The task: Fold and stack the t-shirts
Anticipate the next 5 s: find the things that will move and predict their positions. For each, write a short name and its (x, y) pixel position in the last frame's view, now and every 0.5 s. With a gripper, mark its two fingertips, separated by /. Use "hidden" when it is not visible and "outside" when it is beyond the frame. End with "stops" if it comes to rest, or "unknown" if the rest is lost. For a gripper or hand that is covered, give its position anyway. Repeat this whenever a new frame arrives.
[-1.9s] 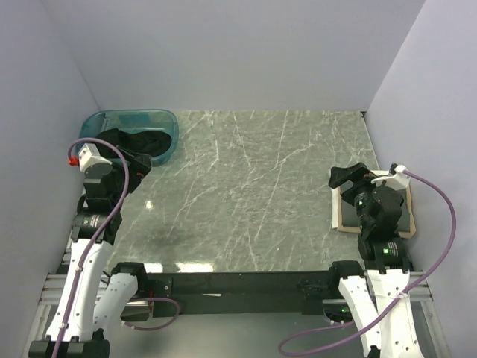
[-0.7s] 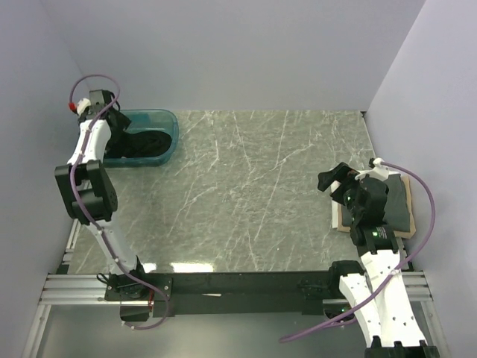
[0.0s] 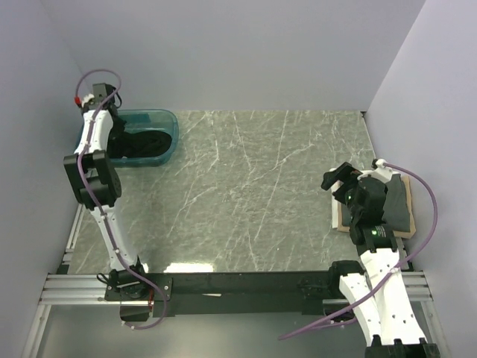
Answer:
black t-shirt: (134, 143) (145, 101) (241, 155) (255, 216) (252, 216) (252, 216) (252, 216) (257, 202) (244, 162) (251, 124) (257, 104)
robot's left gripper: (118, 136)/(118, 136) (170, 58)/(170, 58) (227, 78)/(227, 78) (205, 160)/(205, 160) (195, 180)/(195, 180) (193, 184)/(193, 184) (192, 184)/(193, 184) (192, 155)/(192, 155) (164, 107)/(164, 107) (190, 62)/(190, 62) (184, 96)/(184, 95)
robot's right gripper: (327, 173)/(347, 185) (329, 174)/(348, 184) (327, 175)/(346, 186) (303, 193)/(322, 200) (273, 233)/(292, 235) (272, 242)/(286, 244) (278, 228)/(278, 228) (303, 174)/(303, 174) (369, 129)/(369, 129) (342, 73)/(342, 73) (345, 117)/(345, 117)

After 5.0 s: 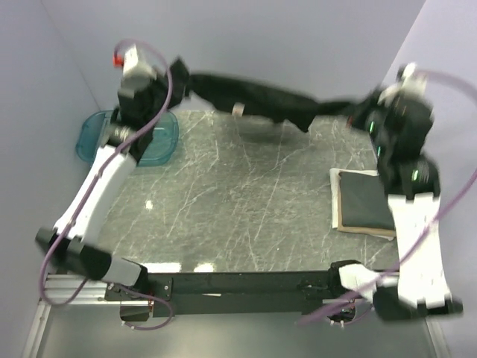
black t-shirt: (257, 99) (248, 173) (247, 183) (247, 183) (248, 182) (248, 180) (247, 179) (247, 179) (247, 180) stops
robot's left gripper: (185, 85)/(185, 85) (169, 191)/(191, 177) (190, 202)/(211, 192) (199, 208)/(221, 198) (204, 188)/(225, 178) (220, 148)/(240, 140) (218, 146)/(239, 140) (221, 184)/(244, 180) (211, 203)/(234, 196) (192, 198)/(215, 190) (176, 228)/(200, 216)
robot's right gripper: (349, 105)/(349, 105) (308, 211)/(324, 218) (290, 189)/(308, 195) (264, 156)/(282, 160) (266, 177)/(284, 182) (247, 222)/(267, 225) (236, 208)/(257, 210) (290, 195)/(311, 205) (277, 204)/(298, 212) (278, 202)/(300, 211) (292, 203)/(314, 214)

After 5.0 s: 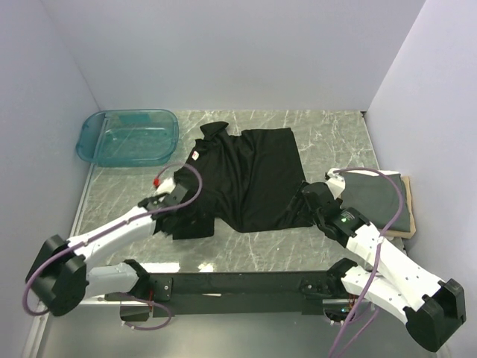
black t-shirt: (243, 181) (243, 181) (243, 181) (243, 181) (243, 181) (243, 181) (243, 181) (243, 181) (243, 177) (244, 163) (218, 191)
robot's left gripper: (176, 228)/(200, 216) (165, 243)/(183, 229) (172, 236)/(183, 228) (175, 239)/(186, 233) (181, 238)/(181, 238) (179, 236)/(179, 236) (178, 236)/(178, 236) (176, 234)/(176, 234) (179, 200)/(179, 200) (140, 131)/(140, 131) (58, 120)/(58, 120)
robot's right gripper: (292, 203)/(314, 214) (290, 204)/(312, 214) (290, 204)/(313, 215) (293, 205)/(316, 215) (297, 207)/(319, 218) (305, 217)/(324, 227) (304, 218)/(315, 223) (308, 219)/(308, 219) (315, 200)/(315, 200) (357, 158)/(357, 158) (399, 176)/(399, 176)

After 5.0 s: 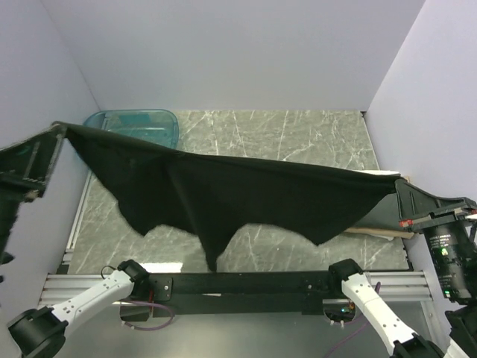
black t-shirt: (218, 189) (232, 219) (242, 216) (246, 211) (246, 212) (248, 218) (249, 224) stops
robot's left gripper: (61, 120)/(61, 120) (133, 97)/(133, 97) (189, 134)/(189, 134) (199, 126)/(199, 126) (189, 142)/(189, 142) (185, 174)/(185, 174) (183, 200)/(183, 200) (180, 225)/(185, 222) (175, 219)/(199, 205) (182, 202)/(202, 188) (185, 205)/(204, 192)
robot's right gripper: (399, 176)/(399, 176) (368, 163)/(368, 163) (324, 162)/(324, 162) (319, 151)/(319, 151) (323, 150)/(323, 150) (325, 155)/(325, 155) (328, 165)/(328, 165) (328, 185)/(334, 187) (311, 177)/(326, 181) (257, 194)/(270, 194) (214, 216)/(222, 215)

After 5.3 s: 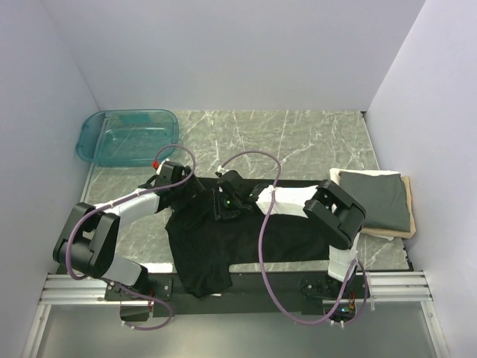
black t-shirt: (247, 227) (247, 227) (247, 227) (247, 227) (244, 229) (242, 230) (243, 226) (245, 210) (245, 192) (244, 185) (244, 185)
robot's left gripper: (186, 204)/(205, 190) (186, 205)/(204, 191) (184, 206)/(202, 192) (183, 207)/(201, 192) (178, 211)/(197, 196) (172, 210)/(193, 196) (180, 204)/(202, 193) (186, 186)/(207, 176) (189, 163)/(209, 154) (191, 160)/(212, 151) (190, 209)/(214, 199)
robot's right gripper: (210, 218)/(218, 216) (209, 216)/(213, 215) (212, 217)/(212, 217) (220, 224)/(220, 224) (219, 227)/(232, 225) (258, 197)/(277, 200) (285, 194)/(303, 199) (288, 178)/(305, 184) (292, 160)/(307, 167) (297, 149)/(313, 156) (292, 187)/(310, 194)

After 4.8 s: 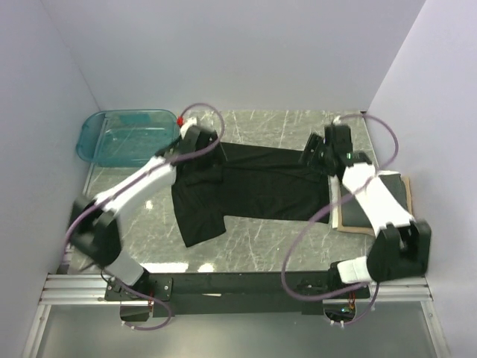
black t-shirt: (244, 185) (244, 185) (244, 185) (244, 185) (244, 185) (244, 185) (244, 185) (246, 183) (248, 179) (248, 174) (247, 170)
robot's left gripper: (199, 167)/(223, 158) (177, 241)/(201, 230) (179, 246)/(195, 237) (190, 242)/(190, 242) (189, 241)/(189, 241) (187, 241)/(187, 241) (185, 239)/(185, 239) (194, 223)/(194, 223) (196, 189)/(196, 189) (195, 164)/(195, 164) (193, 150)/(193, 150)
robot's right gripper: (300, 161)/(318, 169) (291, 198)/(309, 205) (292, 203)/(310, 211) (299, 207)/(317, 217) (307, 216)/(322, 228) (317, 216)/(327, 225) (321, 216)/(321, 216) (321, 212)/(321, 212) (320, 197)/(320, 197) (322, 183)/(322, 183) (321, 174)/(321, 174)

